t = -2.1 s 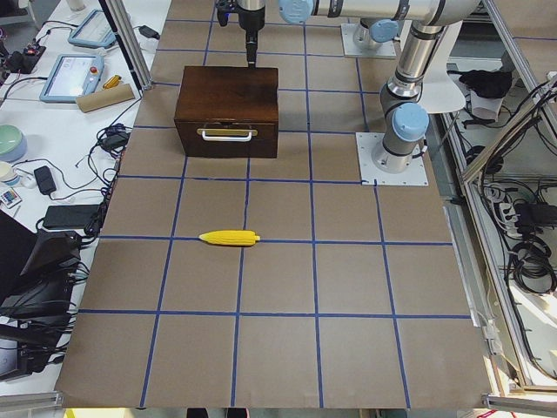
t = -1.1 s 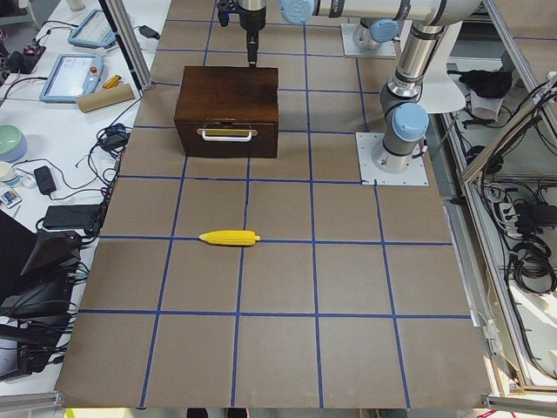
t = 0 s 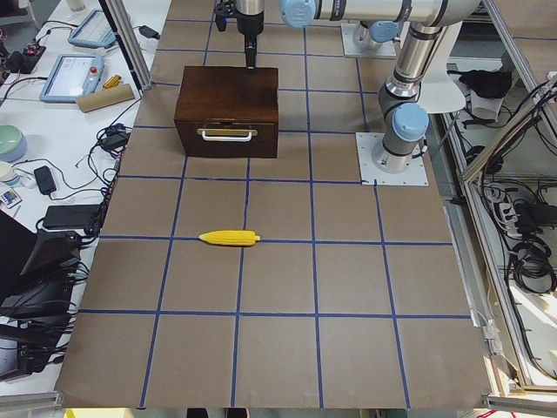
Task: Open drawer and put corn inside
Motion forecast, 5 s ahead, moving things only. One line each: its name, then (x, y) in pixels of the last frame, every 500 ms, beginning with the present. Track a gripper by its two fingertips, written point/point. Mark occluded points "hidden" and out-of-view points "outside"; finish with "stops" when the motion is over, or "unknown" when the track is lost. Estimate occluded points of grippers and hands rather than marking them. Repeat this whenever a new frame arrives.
robot's left gripper: (251, 75)/(251, 57) (247, 102)/(244, 82) (247, 136)/(245, 114) (240, 163)/(241, 140) (235, 177)/(235, 155) (227, 167)/(227, 142) (227, 160)/(228, 136) (228, 159)/(229, 135) (229, 162)/(230, 138) (230, 164)/(230, 141) (230, 168)/(230, 145)

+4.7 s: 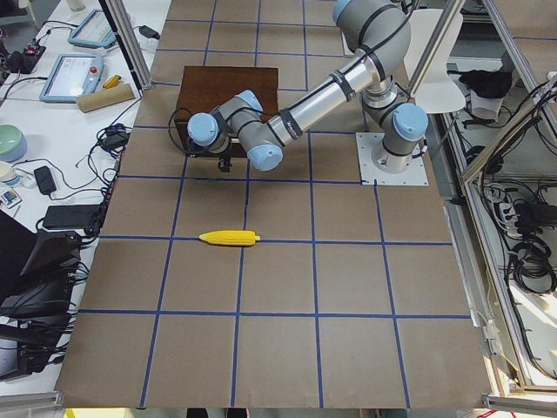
wooden drawer with white handle: (226, 133) (226, 137) (226, 141) (226, 145) (226, 147) (226, 148) stops
robot's left gripper: (230, 165)/(230, 141) (231, 171)/(231, 147) (232, 179)/(231, 155) (235, 189)/(234, 164) (237, 195)/(234, 170) (237, 196)/(235, 170) (237, 197)/(235, 172) (231, 200)/(229, 174) (225, 218)/(225, 192) (226, 236)/(230, 212) (231, 245)/(235, 221)

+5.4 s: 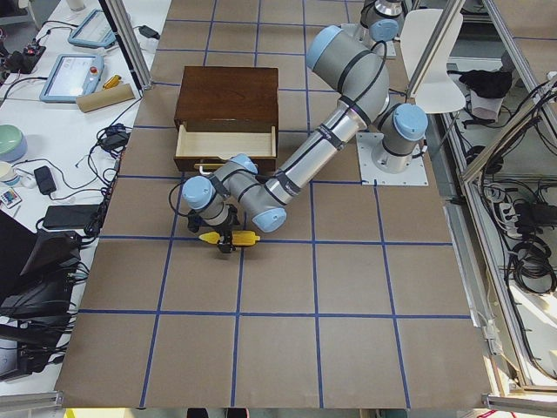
yellow corn cob: (230, 238) (230, 238) (230, 238) (229, 237) (227, 231) (222, 195) (217, 160) (218, 148) (222, 147) (225, 147) (229, 147)
robot's left gripper: (233, 249)/(237, 225) (234, 250)/(238, 227) (235, 246)/(237, 234) (235, 245)/(237, 235) (233, 243)/(235, 233) (229, 216)/(229, 215) (225, 171)/(225, 170) (225, 138)/(225, 137) (227, 137)/(228, 128) (227, 136)/(229, 115) (237, 106)/(238, 85)

